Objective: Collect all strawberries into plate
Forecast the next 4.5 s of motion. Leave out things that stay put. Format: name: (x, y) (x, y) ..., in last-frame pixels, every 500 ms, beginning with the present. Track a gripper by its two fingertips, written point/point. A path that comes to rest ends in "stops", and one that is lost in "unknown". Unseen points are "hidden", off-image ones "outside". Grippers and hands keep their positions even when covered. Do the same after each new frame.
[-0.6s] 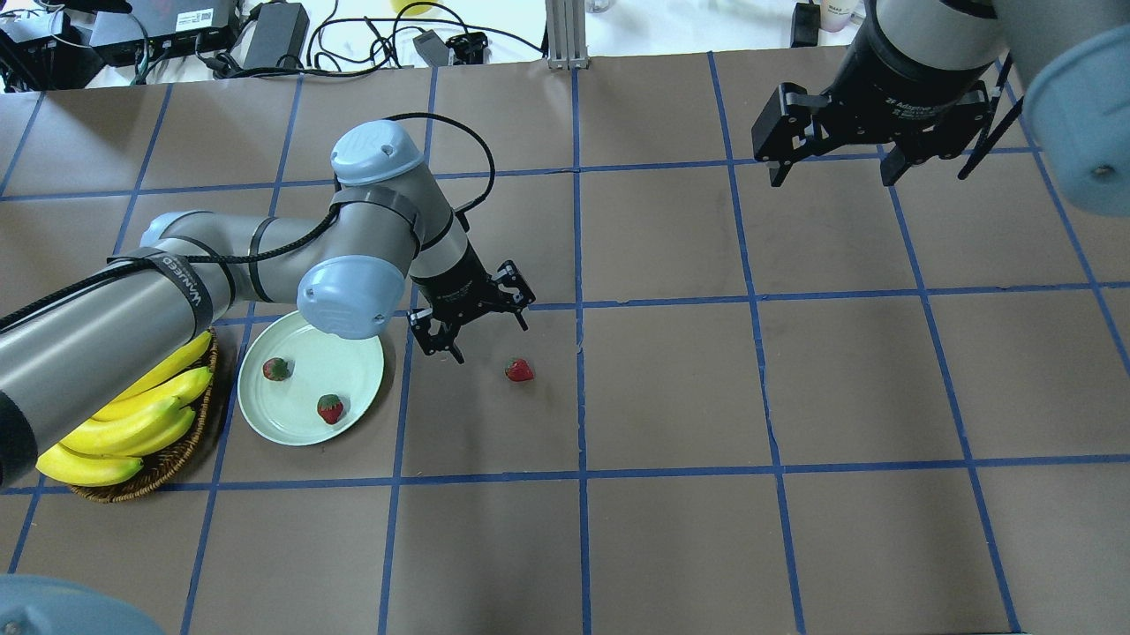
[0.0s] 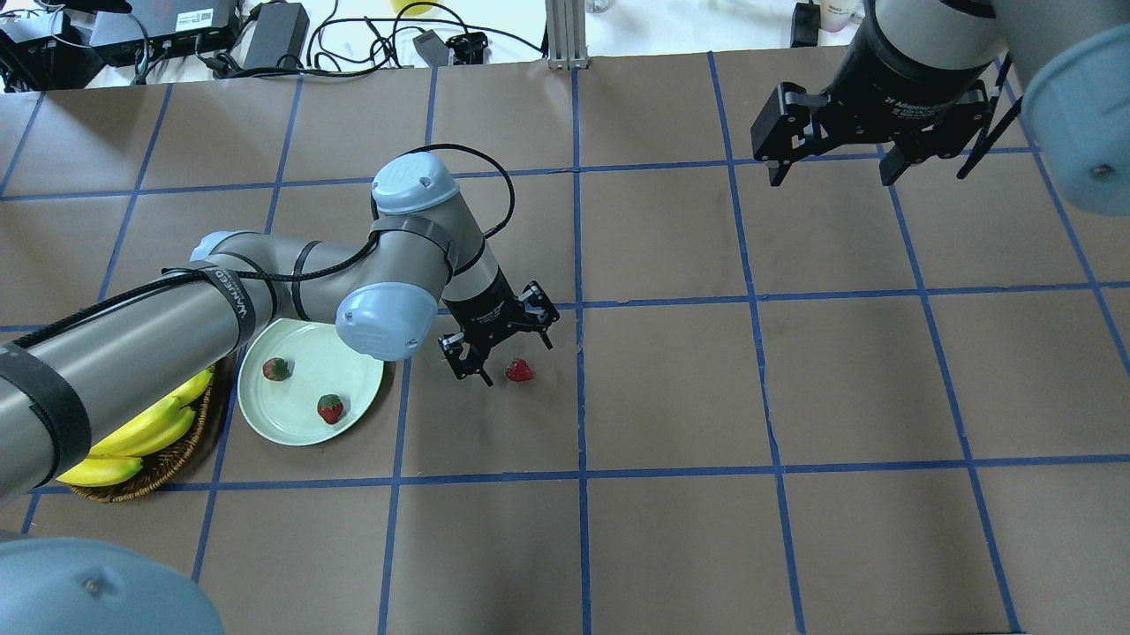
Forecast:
red strawberry: (519, 370) (510, 351) (502, 332) (417, 312) (344, 305) (323, 317) (303, 330) (295, 335) stops
robot's left gripper: (492, 380)/(546, 346) (501, 387)/(542, 361) (506, 361)/(525, 349) (410, 304)/(432, 295) (313, 318)/(336, 313) (304, 349)/(327, 343) (267, 320)/(333, 303) (216, 242)/(295, 223) (201, 226)/(290, 206) (212, 221)/(306, 202)

